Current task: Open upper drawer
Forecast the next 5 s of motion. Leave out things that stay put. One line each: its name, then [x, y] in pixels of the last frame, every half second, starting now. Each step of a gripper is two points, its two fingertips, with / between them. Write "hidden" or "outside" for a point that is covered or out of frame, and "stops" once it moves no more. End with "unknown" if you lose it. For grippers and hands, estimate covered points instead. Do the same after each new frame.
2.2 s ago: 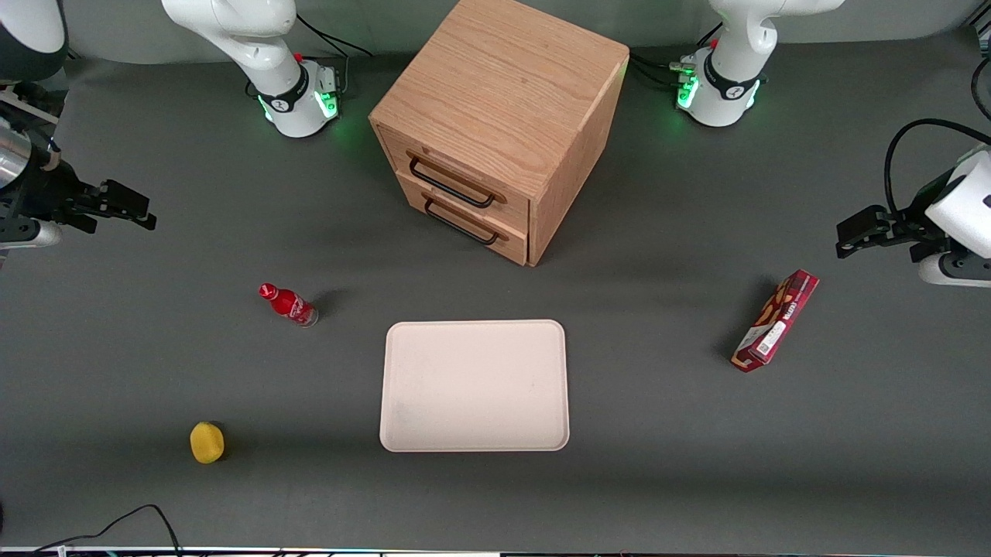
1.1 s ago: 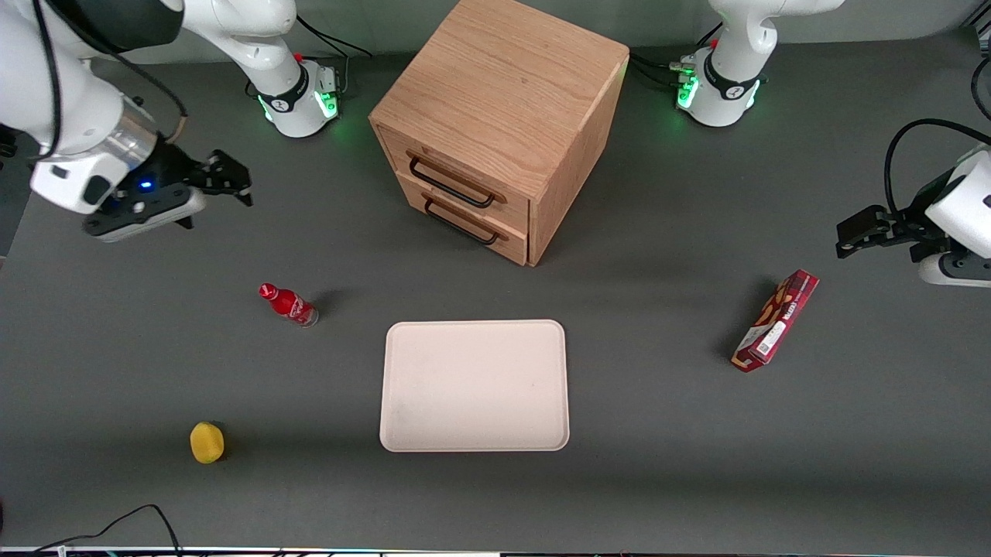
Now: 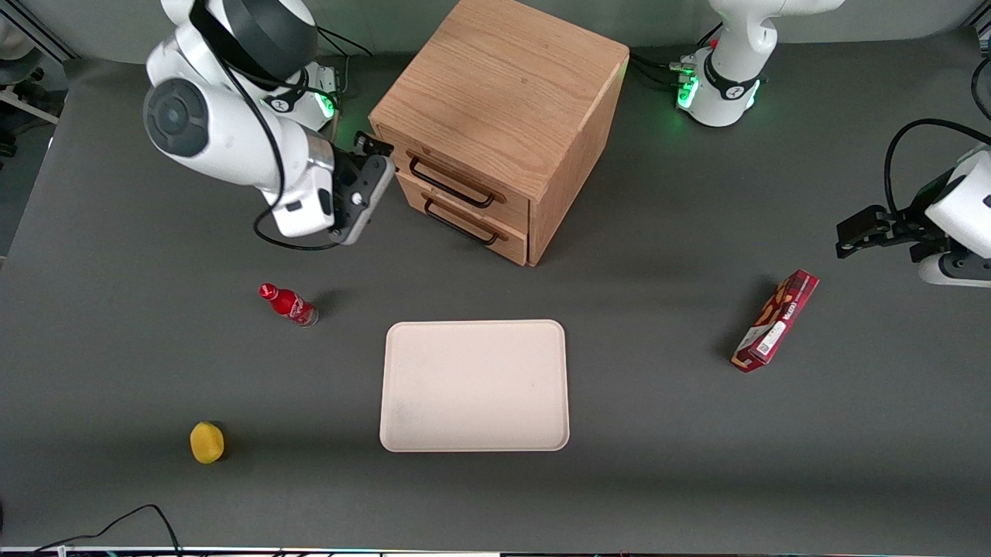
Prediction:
gripper: [366, 217]/[393, 170] [403, 225]/[428, 177] [413, 224]/[437, 177] [421, 226]/[444, 179] [431, 227]/[454, 181] [432, 225]/[454, 181] [432, 227]/[453, 184] [435, 227]/[457, 185] [436, 229]/[457, 187] [435, 235]/[457, 193] [437, 237]/[460, 196]

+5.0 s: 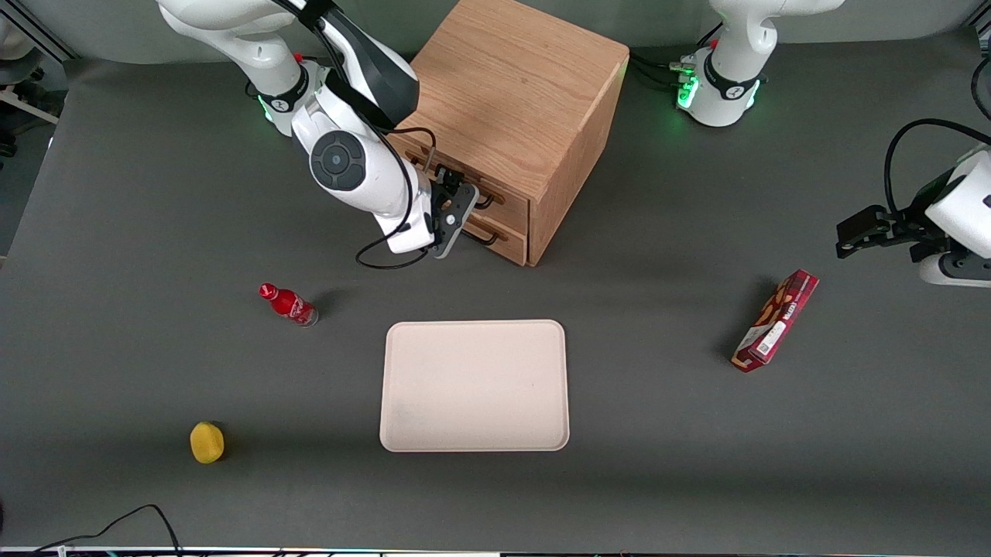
wooden upper drawer with black handle: [488, 124] [483, 131] [477, 143] [469, 156] [462, 168] [456, 180] [449, 192] [442, 202] [442, 204] [437, 212] [429, 223]
gripper: [437, 237]/[460, 196] [434, 244]/[457, 204] [425, 256]/[450, 216] [417, 269]/[442, 229] [405, 281]/[431, 241] [394, 292]/[420, 252] [386, 308]/[412, 266] [380, 321]/[406, 279] [385, 329]/[409, 287] [377, 339]/[403, 296] [366, 350]/[393, 308]

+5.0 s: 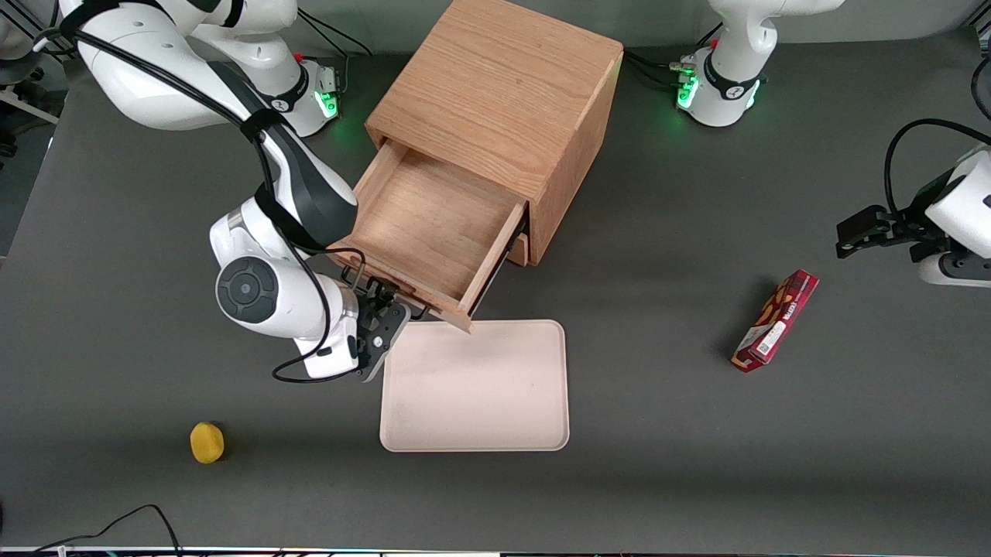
gripper: [367, 349]/[394, 307] [355, 355]/[382, 312] [347, 349]/[374, 306] [334, 323]/[362, 275] [254, 256]/[292, 203] [150, 208]/[205, 173] [119, 193]/[177, 177] [122, 210]/[179, 193] [107, 216]/[162, 201] [71, 216]/[130, 202] [57, 210]/[119, 196]

